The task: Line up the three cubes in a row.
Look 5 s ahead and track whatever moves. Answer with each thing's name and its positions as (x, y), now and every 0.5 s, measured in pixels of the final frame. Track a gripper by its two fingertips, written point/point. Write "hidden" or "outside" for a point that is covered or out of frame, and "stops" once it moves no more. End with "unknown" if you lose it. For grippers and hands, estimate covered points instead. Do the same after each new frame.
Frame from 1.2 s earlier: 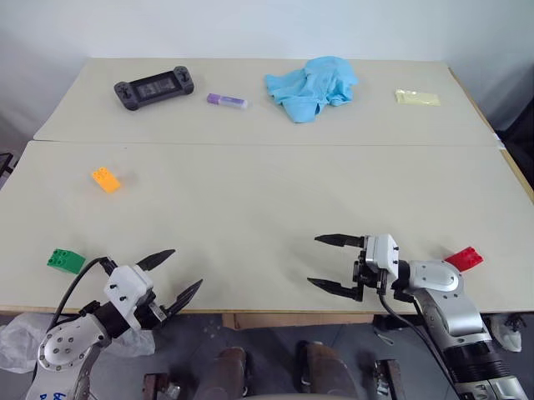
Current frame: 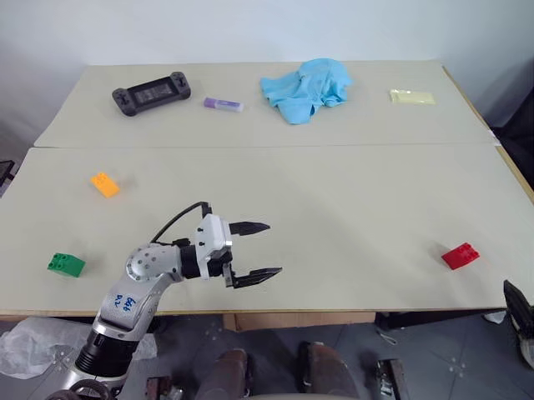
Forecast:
red toy brick: (464, 258) (464, 258) (466, 259) (437, 244) (337, 230) (305, 230) stops
green toy brick: (68, 262) (68, 262) (68, 262) (68, 262) (68, 262) (68, 262) (68, 262) (68, 262) (72, 261) (141, 243) (243, 220)
left gripper: (270, 227)/(282, 268) (274, 229)/(285, 270) (275, 232)/(286, 274) (270, 227)/(282, 268) (240, 222)/(257, 259) (194, 230)/(221, 259) (94, 285)/(136, 289) (27, 300)/(77, 293) (44, 258)/(81, 260) (135, 231)/(150, 240) (248, 206)/(251, 226)
right gripper: (532, 262)/(506, 281) (519, 254)/(487, 274) (493, 250)/(464, 270) (445, 234)/(426, 250) (337, 218)/(331, 236) (301, 217)/(301, 241) (295, 222)/(300, 259) (293, 227)/(299, 273) (294, 226)/(297, 274) (321, 220)/(317, 265) (363, 217)/(349, 258)

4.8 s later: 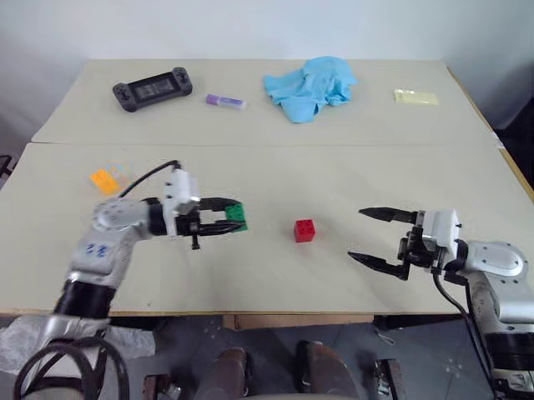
green toy brick: (236, 217) (254, 223) stops
orange toy brick: (108, 180) (108, 180) (108, 180) (108, 180) (108, 180) (108, 180) (111, 175) hidden (184, 159) (209, 208) (202, 222)
left gripper: (239, 202)/(244, 223) (260, 212)/(260, 230) (261, 193)/(258, 228) (78, 236)/(118, 246) (67, 228)/(110, 226) (86, 189)/(128, 184) (95, 174)/(128, 164) (120, 167)/(149, 164) (174, 152)/(195, 162) (209, 198)/(216, 217) (203, 212)/(208, 230)
right gripper: (359, 211)/(348, 252) (369, 226)/(350, 267) (365, 218)/(345, 260) (315, 198)/(303, 243) (309, 195)/(296, 241) (309, 193)/(294, 238) (310, 193)/(294, 236) (311, 195)/(294, 238) (314, 201)/(295, 242) (353, 211)/(333, 250) (360, 223)/(340, 264)

